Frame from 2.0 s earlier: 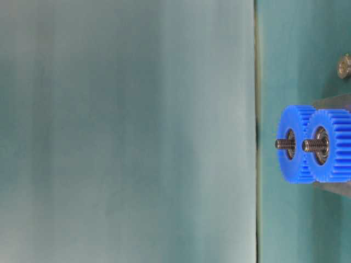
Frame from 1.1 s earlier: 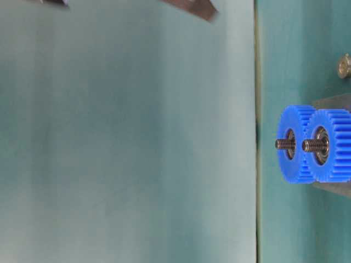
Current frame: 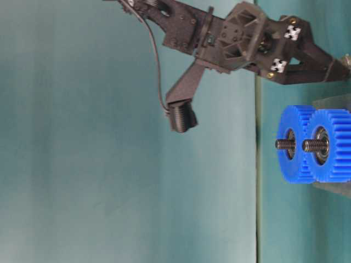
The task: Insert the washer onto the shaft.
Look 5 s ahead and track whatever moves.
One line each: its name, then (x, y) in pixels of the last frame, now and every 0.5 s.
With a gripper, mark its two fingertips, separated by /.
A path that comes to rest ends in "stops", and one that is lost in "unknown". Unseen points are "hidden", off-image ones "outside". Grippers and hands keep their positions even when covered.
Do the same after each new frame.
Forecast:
metal washer: (345, 67) (345, 67) (345, 66) (324, 86) (289, 120) (273, 141) (281, 142) (282, 143) (288, 144) stops
robot's right gripper: (348, 80)/(318, 73) outside/(329, 71) outside/(336, 71) (324, 77)/(314, 76) (242, 145)/(238, 141) (275, 153)/(268, 148) (281, 153)/(273, 149) (283, 151)/(268, 142) (249, 110)/(236, 105) outside/(349, 61) outside

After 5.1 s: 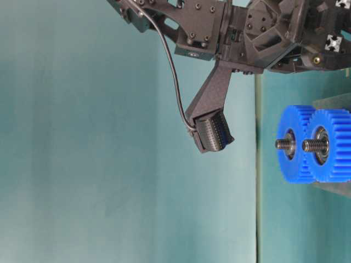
metal washer: hidden hidden hidden (279, 144) (299, 146) (309, 146) (316, 146) (321, 146) stops
robot's right gripper: outside outside (319, 66)/(305, 68) (280, 151)/(268, 150) (304, 155)/(289, 154) (313, 154)/(297, 154) (322, 147)/(286, 146) (293, 124)/(262, 128) (244, 107)/(223, 111) (192, 34)/(187, 44) outside

